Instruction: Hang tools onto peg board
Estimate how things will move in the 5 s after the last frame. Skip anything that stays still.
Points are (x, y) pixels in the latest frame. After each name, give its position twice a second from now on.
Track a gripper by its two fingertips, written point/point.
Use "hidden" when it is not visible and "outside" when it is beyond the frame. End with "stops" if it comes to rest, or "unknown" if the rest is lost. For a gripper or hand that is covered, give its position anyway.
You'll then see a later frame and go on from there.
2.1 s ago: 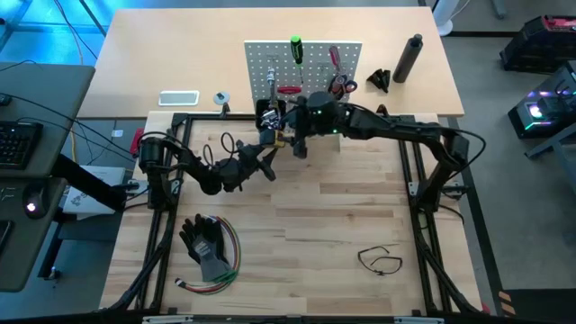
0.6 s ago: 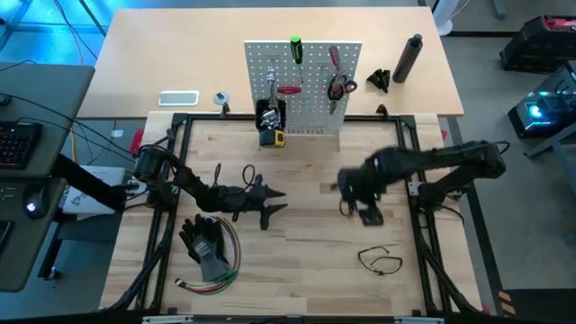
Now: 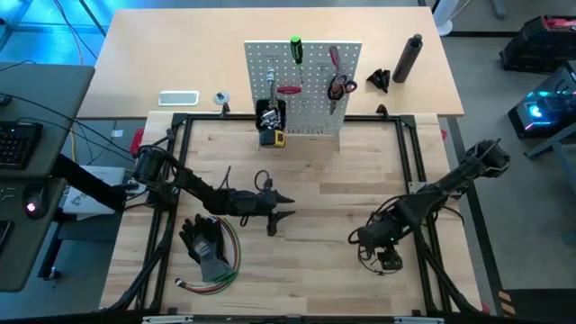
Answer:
black-framed safety glasses: (380, 261) (380, 261) (380, 261) (378, 258) (366, 239) (346, 197) (326, 155) (310, 117) (313, 96) (325, 75) (325, 73)
robot's left gripper: (294, 202)/(295, 212) (304, 202)/(304, 212) (304, 198)/(306, 208) (304, 198)/(306, 207) (301, 199)/(302, 209) (293, 204)/(293, 213) (285, 205)/(286, 214) (284, 200)/(285, 209) (285, 198)/(286, 207) (286, 196)/(287, 205) (287, 193)/(288, 202)
robot's right gripper: (381, 260)/(377, 244) (392, 275)/(388, 258) (396, 281)/(392, 263) (390, 278)/(387, 263) (369, 258)/(369, 256) (335, 215)/(335, 215) (307, 178)/(307, 178) (306, 136)/(306, 135) (310, 117)/(310, 117) (322, 93)/(322, 93) (322, 94)/(322, 94)

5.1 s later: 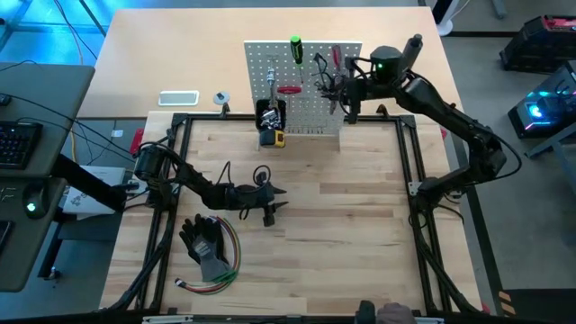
robot's left gripper: (287, 193)/(288, 202) (287, 193)/(289, 202) (286, 194)/(288, 203) (286, 194)/(288, 203) (286, 194)/(288, 203) (286, 196)/(288, 205) (286, 197)/(287, 206) (269, 179)/(271, 189) (246, 174)/(249, 185) (239, 189)/(241, 199) (243, 191)/(245, 201)
robot's right gripper: (321, 95)/(321, 95) (323, 98)/(322, 98) (318, 99)/(318, 99) (320, 98)/(320, 96) (324, 101)/(324, 97) (324, 104)/(325, 93) (334, 101)/(335, 89) (343, 108)/(343, 95) (357, 126)/(356, 114) (368, 143)/(366, 131) (367, 152)/(364, 140)

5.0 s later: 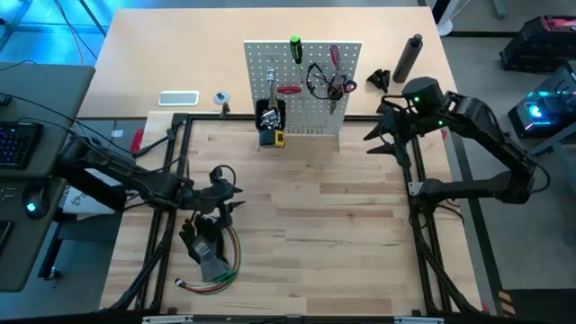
robot's left gripper: (243, 191)/(245, 201) (260, 193)/(262, 203) (264, 195)/(267, 204) (268, 197)/(272, 205) (271, 184)/(275, 192) (274, 185)/(278, 193) (254, 169)/(258, 178) (242, 145)/(247, 153) (233, 144)/(237, 152) (222, 149)/(226, 156) (222, 154)/(225, 162)
robot's right gripper: (367, 152)/(364, 140) (350, 173)/(347, 163) (334, 188)/(331, 177) (328, 179)/(327, 168) (315, 180)/(316, 171) (309, 181)/(310, 172) (318, 169)/(318, 161) (358, 160)/(359, 153) (364, 164)/(366, 157) stops

